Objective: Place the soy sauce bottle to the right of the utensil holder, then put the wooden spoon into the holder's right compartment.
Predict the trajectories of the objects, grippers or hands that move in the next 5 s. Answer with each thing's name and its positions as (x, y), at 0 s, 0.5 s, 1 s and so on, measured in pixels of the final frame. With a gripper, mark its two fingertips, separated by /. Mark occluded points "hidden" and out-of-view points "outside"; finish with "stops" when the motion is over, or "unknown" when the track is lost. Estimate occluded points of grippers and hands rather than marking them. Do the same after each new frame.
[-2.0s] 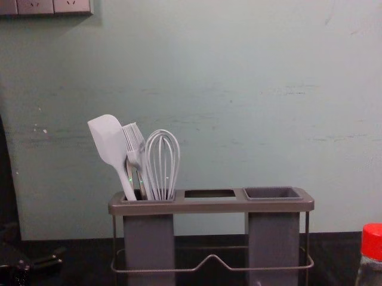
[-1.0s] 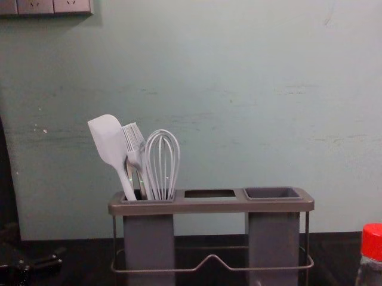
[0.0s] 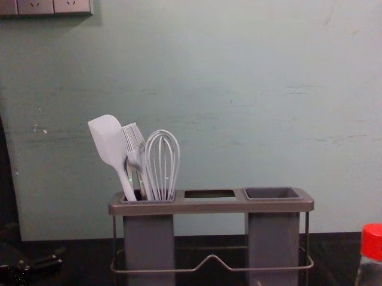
soy sauce bottle with red cap: (372, 271) (372, 271) (372, 271) (372, 271) (372, 271) (374, 270) (376, 268) (378, 258) (371, 251) (362, 245) (352, 240)
robot's right gripper: outside outside outside (374, 273)/outside (340, 255)/(371, 228) (336, 254)/(365, 227) (348, 248)/(363, 235) (362, 217)/(375, 207) (366, 200)/(377, 190) (355, 190)/(365, 183) (334, 189)/(345, 183)

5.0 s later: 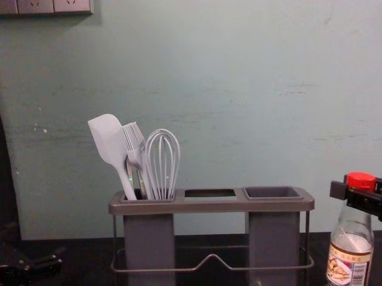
soy sauce bottle with red cap: (352, 240) (345, 241) (337, 242) stops
robot's right gripper: (334, 189)/(345, 183) (322, 194)/(333, 188) (317, 194)/(328, 188) (316, 193)/(331, 185) (317, 168)/(345, 152) (315, 160)/(346, 141) (303, 204)/(334, 175) (281, 263)/(313, 227) (280, 265)/(313, 228) (279, 277)/(311, 241) outside

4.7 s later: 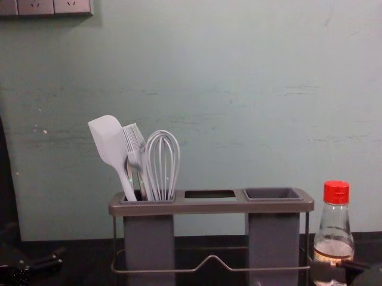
robot's right gripper: outside/(312, 271) outside outside outside outside outside outside outside outside outside outside

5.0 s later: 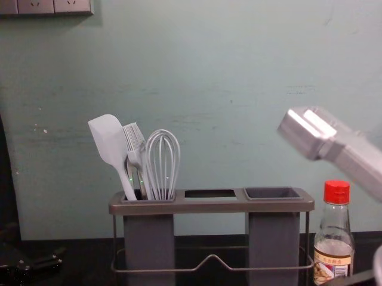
wooden spoon: hidden hidden (341, 262) (348, 226) (349, 215) (350, 208) (351, 130) (337, 70) (311, 49) (296, 56) (291, 74)
robot's right gripper: outside outside/(321, 282) (308, 264)/(350, 237) (299, 186)/(343, 158) (299, 186)/(344, 158) (299, 185)/(343, 157) (304, 73)/(355, 46) (299, 4)/outside outside outside (267, 30)/(314, 12)

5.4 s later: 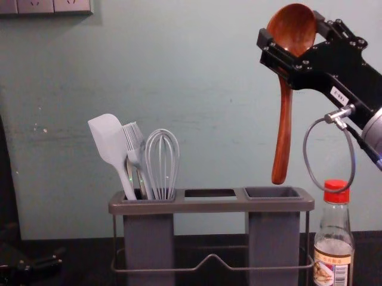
wooden spoon: (287, 82) (275, 93) (270, 116) (272, 144) (270, 165) (275, 181) (283, 197) (285, 200) stops
robot's right gripper: (262, 37)/(307, 19) (248, 50)/(291, 32) (244, 73)/(286, 54) (244, 102)/(286, 82) (242, 126)/(283, 104) (242, 124)/(291, 98) (260, 88)/(315, 63) (344, 90)/outside outside outside outside

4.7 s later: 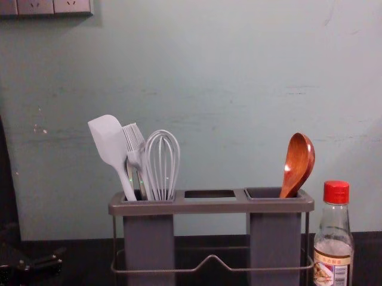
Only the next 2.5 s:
robot's right gripper: outside outside (368, 213)/outside stops

